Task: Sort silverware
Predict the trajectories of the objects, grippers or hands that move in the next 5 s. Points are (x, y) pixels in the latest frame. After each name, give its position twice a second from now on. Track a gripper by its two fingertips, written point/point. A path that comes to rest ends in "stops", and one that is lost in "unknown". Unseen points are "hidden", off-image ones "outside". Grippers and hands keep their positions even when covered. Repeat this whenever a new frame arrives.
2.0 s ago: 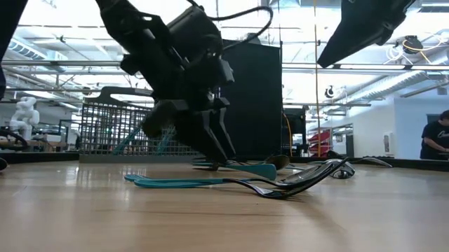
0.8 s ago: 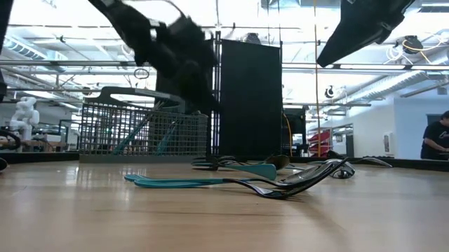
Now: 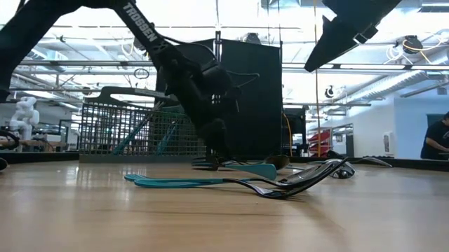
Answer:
teal-handled fork: (219, 160) (219, 160) (219, 160) (219, 160) (220, 160) (220, 160) (207, 143) (177, 120) (176, 120) (206, 71) (217, 22)
teal-handled spoon: (237, 161) (237, 161) (237, 161) (237, 161) (237, 161) (237, 161) (234, 153) (219, 143) (215, 163) stops
robot's left gripper: (228, 158)/(229, 159) (228, 154)/(229, 157) (226, 163)/(226, 166) (226, 163)/(229, 165) (225, 165)/(228, 165) (222, 166)/(222, 166) (204, 141)/(204, 141) (173, 117)/(173, 117) (172, 116)/(172, 116) (219, 74)/(219, 74) (224, 5)/(224, 5)
robot's right gripper: (306, 69)/(306, 69) (307, 69)/(307, 69) (307, 69)/(307, 69) (307, 69)/(307, 69) (308, 71)/(308, 71) (308, 71)/(308, 71) (307, 71)/(307, 71) (312, 75)/(312, 75) (313, 77)/(313, 77) (318, 79)/(318, 79) (333, 68)/(333, 68)

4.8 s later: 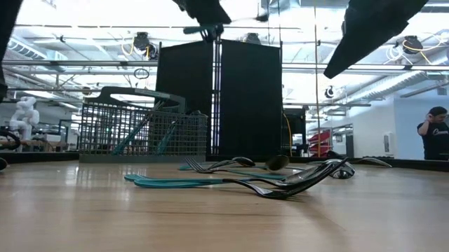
teal-handled fork: (224, 24) (207, 20) (188, 55) (177, 83) (174, 84) (175, 83) (170, 92) (156, 113) stops
robot's left gripper: (226, 22)/(226, 22) (211, 16)/(211, 16) (189, 57)/(189, 57) (178, 81)/(178, 81) (176, 82)/(176, 82) (174, 82)/(174, 82) (171, 84)/(171, 84) (170, 92)/(175, 92) (176, 97)/(179, 100) (164, 104)/(167, 109) (164, 113)/(167, 117)
robot's right gripper: (327, 75)/(327, 75) (332, 52)/(332, 52) (317, 38)/(317, 38) (324, 39)/(324, 39) (319, 34)/(319, 34) (318, 34)/(318, 34) (314, 37)/(314, 37) (313, 37)/(313, 37) (313, 37)/(313, 37) (309, 39)/(309, 39) (307, 41)/(307, 41)

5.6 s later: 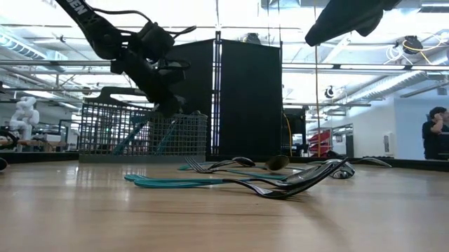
teal-handled fork: (156, 113) (156, 113) (144, 107) (152, 92) (167, 91) (168, 104) (166, 130) stops
robot's left gripper: (169, 122)/(172, 127) (170, 123)/(170, 123) (164, 102)/(164, 102) (173, 80)/(173, 80) (182, 76)/(182, 76) (182, 91)/(182, 91) (174, 82)/(179, 82) (181, 61)/(181, 57) (159, 48)/(150, 39) (188, 14)/outside (236, 124)/(222, 123)
robot's right gripper: (307, 41)/(307, 41) (306, 41)/(306, 41) (306, 41)/(306, 41) (306, 40)/(306, 40) (310, 38)/(310, 38) (309, 38)/(309, 38) (309, 38)/(309, 38) (310, 38)/(310, 38) (308, 70)/(308, 70) (325, 73)/(325, 73) (331, 39)/(331, 39)

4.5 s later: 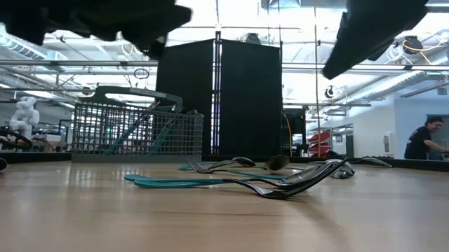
teal-handled fork: (241, 182) (241, 182) (241, 182) (241, 182) (241, 182) (242, 182) (242, 182) (234, 168) (206, 88) (183, 31) (175, 66)
teal-handled spoon: (232, 178) (232, 178) (232, 178) (232, 178) (232, 178) (232, 178) (228, 178) (214, 177) (211, 175) stops
robot's left gripper: (188, 14)/outside (236, 124)/(222, 123) (248, 109)/(235, 105) (238, 132)/(222, 136) (246, 124)/(237, 126) (241, 181)/(232, 189) (215, 209)/(202, 216) (210, 211)/(209, 211) (231, 53)/(231, 53) (179, 38)/(179, 38) (175, 66)/(175, 66)
robot's right gripper: (325, 73)/(325, 73) (331, 39)/(331, 39) (314, 32)/(314, 32) (294, 30)/(294, 30) (284, 41)/(284, 41) (283, 41)/(283, 41) (284, 43)/(284, 43) (320, 33)/(320, 33) (341, 27)/(341, 27) (335, 23)/(335, 23) (330, 22)/(330, 22)

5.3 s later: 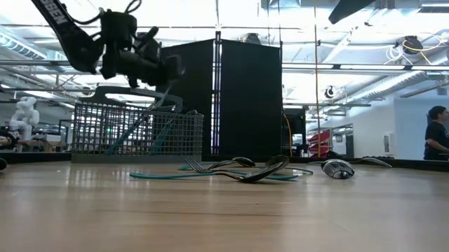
teal-handled fork: (170, 87) (171, 100) (169, 127) stops
robot's left gripper: (176, 79)/(176, 79) (175, 85)/(178, 85) (178, 66)/(183, 64) (200, 37)/(195, 27) (185, 28)/(174, 16) outside outside outside outside outside outside
robot's right gripper: (329, 21)/(329, 21) (327, 19)/(327, 19) (327, 18)/(327, 18) (326, 15)/(326, 15) (323, 10)/(323, 10) outside outside outside outside outside outside

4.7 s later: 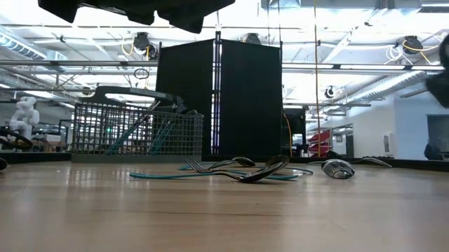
teal-handled fork: hidden hidden hidden hidden (274, 11) (262, 14) (231, 29) (199, 43) (177, 65) (171, 99) (169, 127)
robot's left gripper: outside outside outside outside outside outside outside outside (183, 61)/(183, 61) (179, 87)/(179, 87) (174, 87)/(178, 85)
robot's right gripper: outside (394, 67)/(394, 67) outside outside outside outside outside outside outside outside outside

